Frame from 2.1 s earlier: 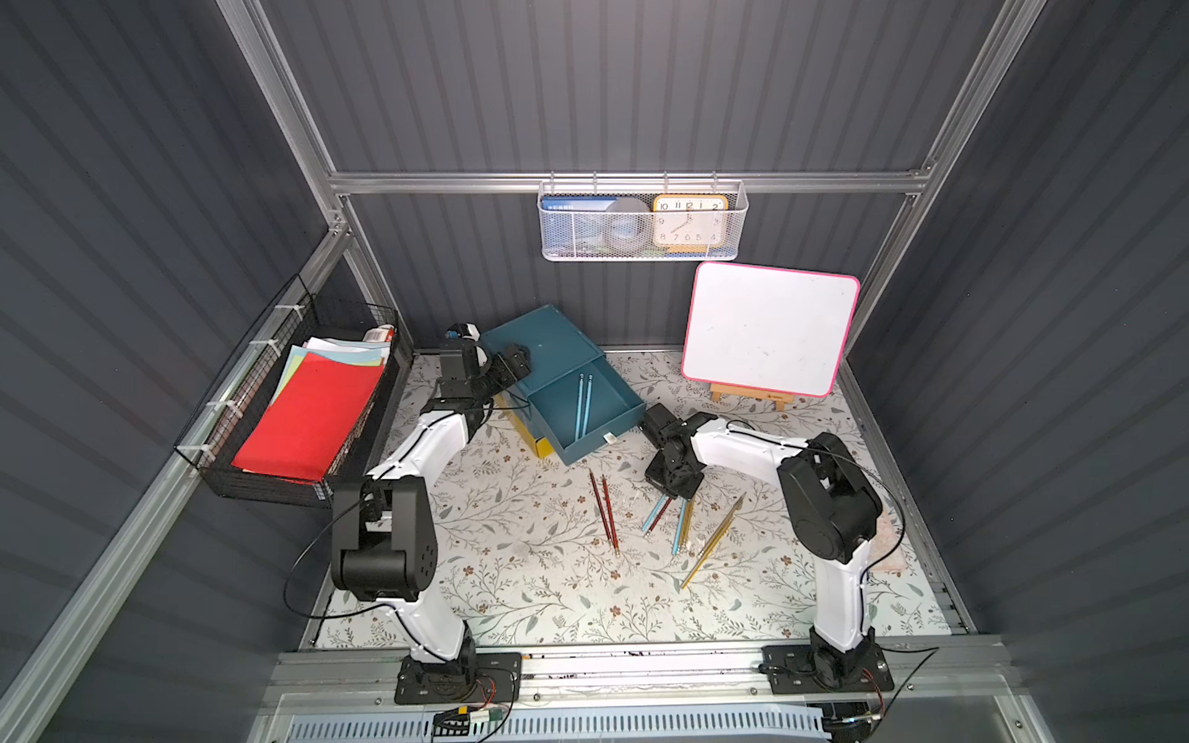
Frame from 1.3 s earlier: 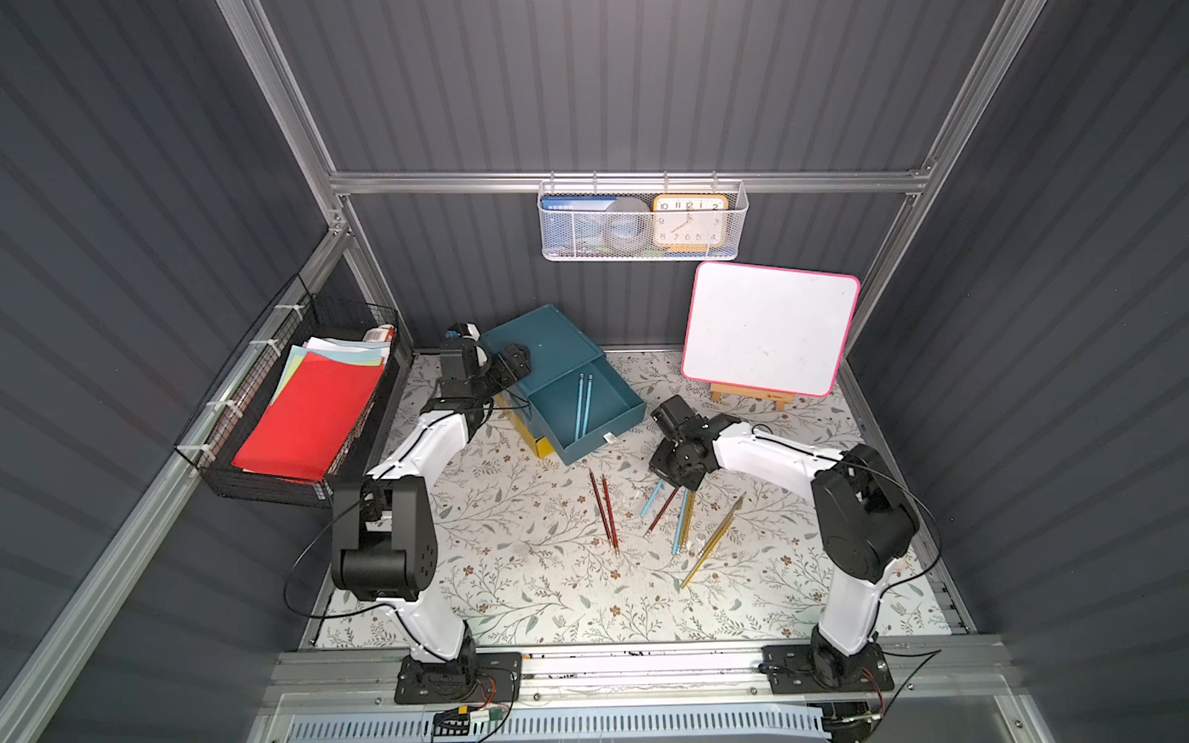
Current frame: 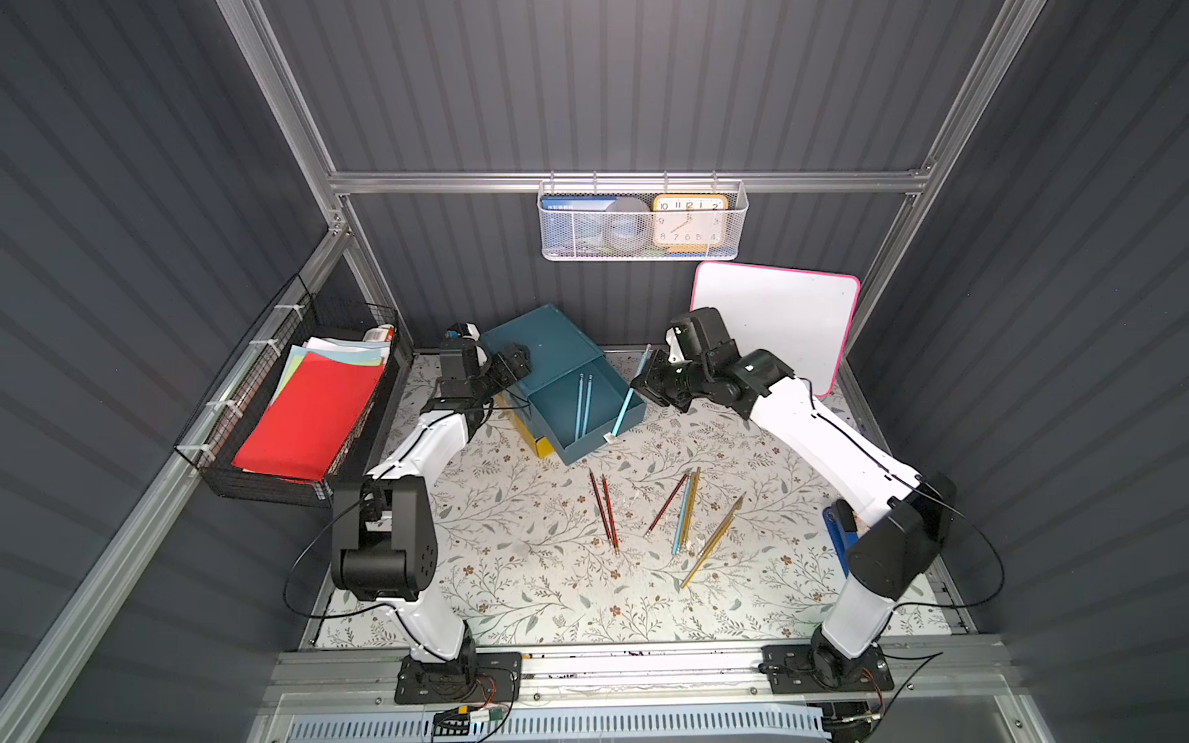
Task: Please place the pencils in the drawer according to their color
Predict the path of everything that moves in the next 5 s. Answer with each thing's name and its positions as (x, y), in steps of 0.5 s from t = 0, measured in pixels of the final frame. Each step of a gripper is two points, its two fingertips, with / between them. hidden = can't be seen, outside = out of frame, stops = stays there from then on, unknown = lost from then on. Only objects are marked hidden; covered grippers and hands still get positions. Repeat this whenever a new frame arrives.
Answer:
light blue pencil: (630, 394) (596, 392) (584, 401) stops
right gripper: (630, 385)/(635, 388) (596, 385)/(602, 388) (583, 394)/(590, 399) (598, 406)/(608, 416) (654, 438)/(665, 447) (671, 486)/(685, 492) (672, 502)/(689, 506) stops

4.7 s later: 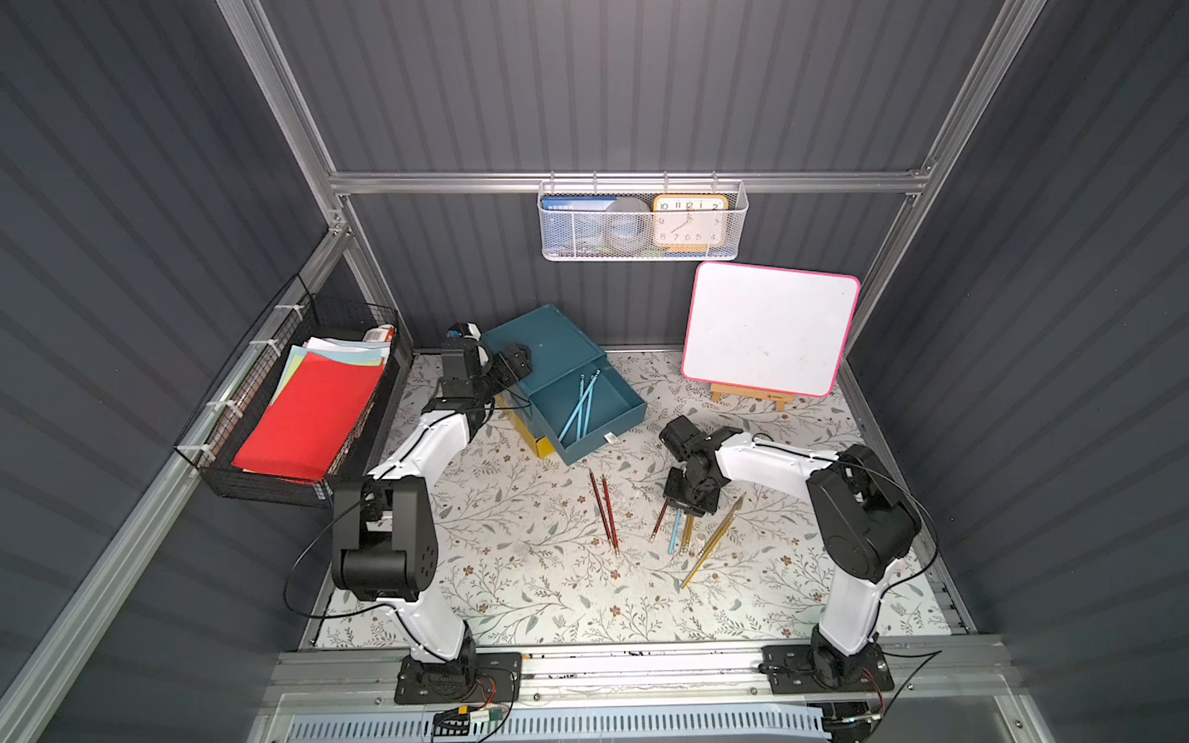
light blue pencil: (676, 515) (677, 514) (678, 513) (671, 507) (676, 492) (674, 447) (648, 408) (609, 390) (590, 396) (586, 407) (594, 407)
right gripper: (674, 507)/(684, 509) (675, 506)/(684, 508) (676, 506)/(684, 507) (669, 500)/(676, 502) (674, 485)/(682, 489) (670, 441)/(677, 446) (645, 401)/(651, 406) (609, 383)/(614, 387) (587, 389)/(594, 393) (576, 396)/(584, 402) (576, 379)/(585, 388)

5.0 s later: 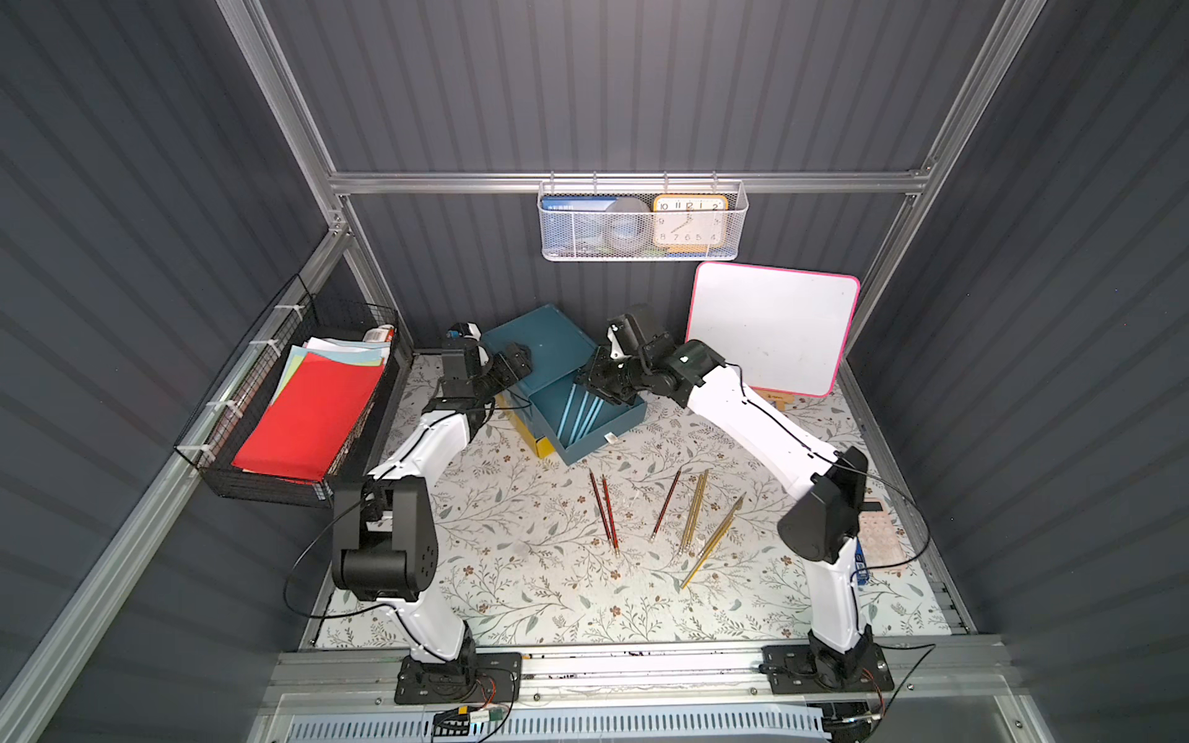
light blue pencil: (568, 405) (568, 405) (567, 404) (562, 398) (549, 385) hidden hidden hidden hidden hidden hidden
light blue pencil: (594, 407) (594, 407) (593, 406) (588, 398) (574, 382) hidden hidden hidden hidden hidden hidden
teal drawer with white tab: (582, 409) (582, 409) (580, 406) (575, 399) (562, 383) (550, 368) (545, 363) stops
left gripper: (524, 347)/(531, 366) (524, 347)/(531, 366) (524, 347)/(531, 366) (525, 347)/(532, 366) (526, 347)/(533, 367) (526, 347)/(533, 368) (527, 348)/(534, 368) (528, 348)/(535, 366) (523, 332)/(530, 350) (515, 321)/(522, 340) (511, 328)/(519, 346)
right gripper: (576, 379)/(585, 388) (612, 414)/(618, 421) (610, 424)/(615, 430) (602, 421)/(606, 427) (588, 401)/(592, 406) (572, 380)/(576, 386) (564, 374)/(568, 379) (565, 375)/(568, 381) (576, 386)/(580, 394) (581, 394)/(585, 404) (576, 395)/(581, 406)

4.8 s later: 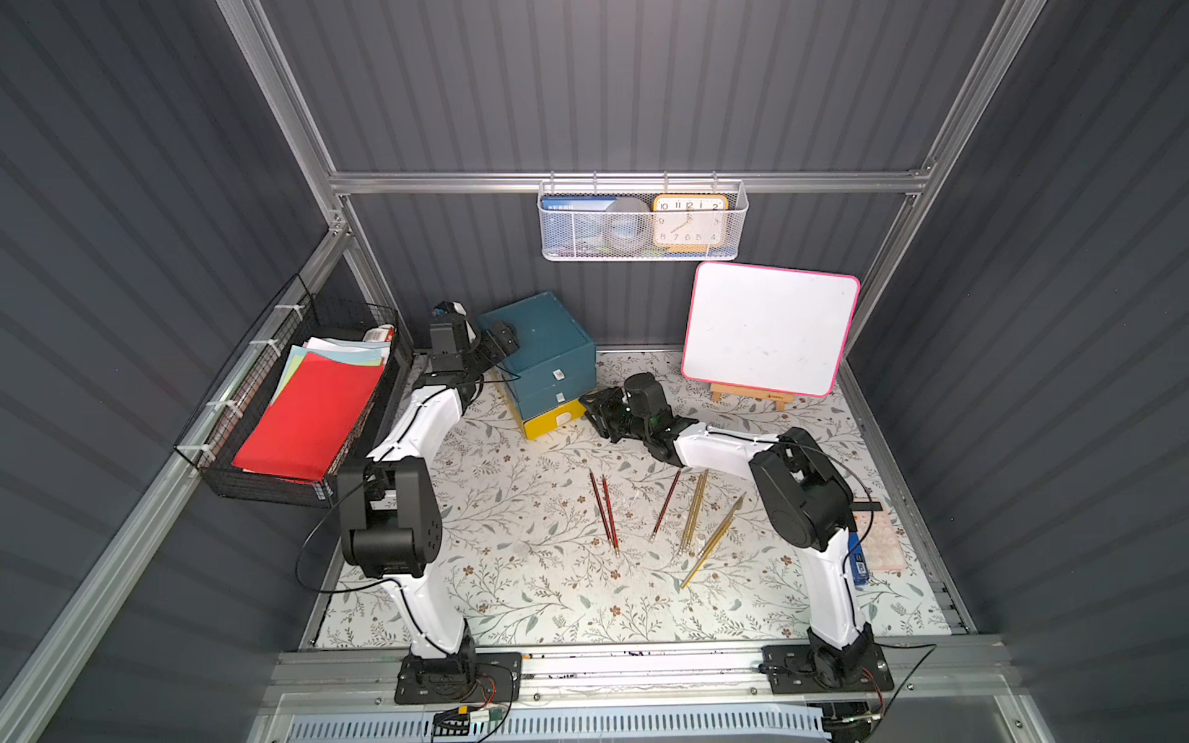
teal drawer with white tab: (542, 375) (542, 375) (542, 375) (544, 378) (547, 382) (558, 396) (566, 407) stops
right gripper: (580, 396)/(585, 407) (569, 394)/(573, 404) (561, 394)/(565, 401) (564, 399)/(568, 405) (567, 404)/(571, 410) (578, 417)/(582, 423) (589, 429)/(592, 435) (599, 437)/(603, 445) (607, 439)/(613, 448) (615, 440)/(622, 451) (605, 487)/(615, 495)

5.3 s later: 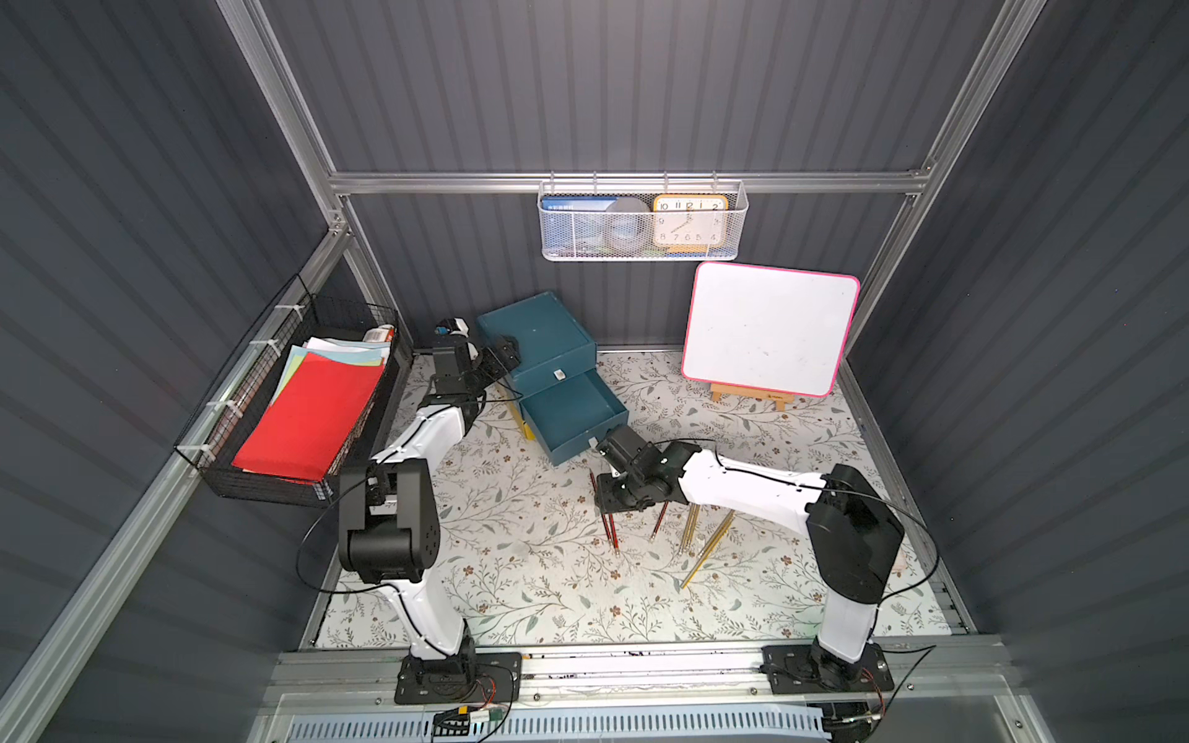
red pencil: (600, 505) (600, 505) (600, 505) (601, 505) (607, 512) (607, 516) (600, 493) (582, 439) (572, 418) (563, 410) (560, 412)
right gripper: (596, 505)/(607, 511) (594, 522)/(607, 524) (598, 526)/(611, 526) (602, 527)/(611, 526) (608, 532)/(615, 530) (609, 533)/(617, 532) (601, 509)/(608, 511) (579, 451)/(586, 454) (567, 424)/(573, 429) (560, 408)/(566, 413) (559, 403)/(566, 411)

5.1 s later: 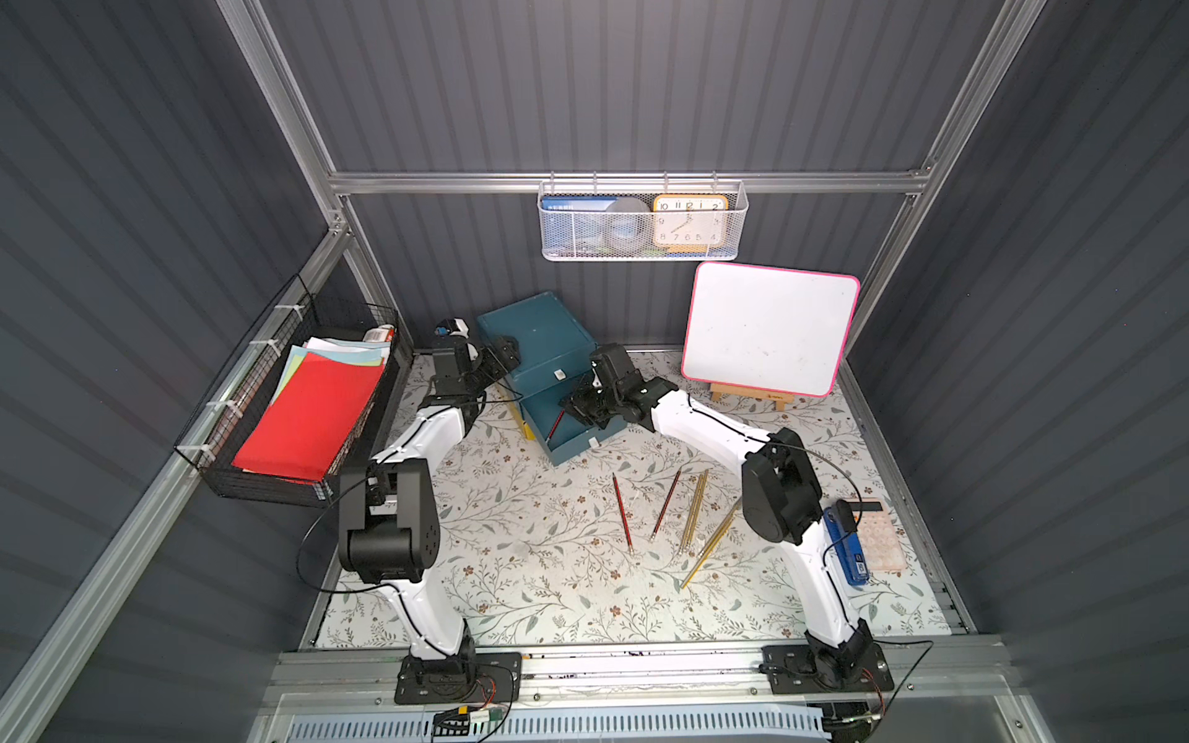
red pencil: (622, 511) (622, 511) (622, 511) (622, 511) (622, 511) (623, 511) (628, 512) (629, 516) (628, 520) (617, 521) (599, 500)
right gripper: (559, 403)/(567, 411) (563, 399)/(570, 409) (574, 403)/(582, 412) (609, 468)/(619, 476) (617, 510)/(628, 513) (618, 516)/(631, 516) (625, 518)/(634, 516) (627, 523)/(635, 521) (625, 526)/(632, 525) (613, 521)/(621, 522) (594, 497)/(601, 500)

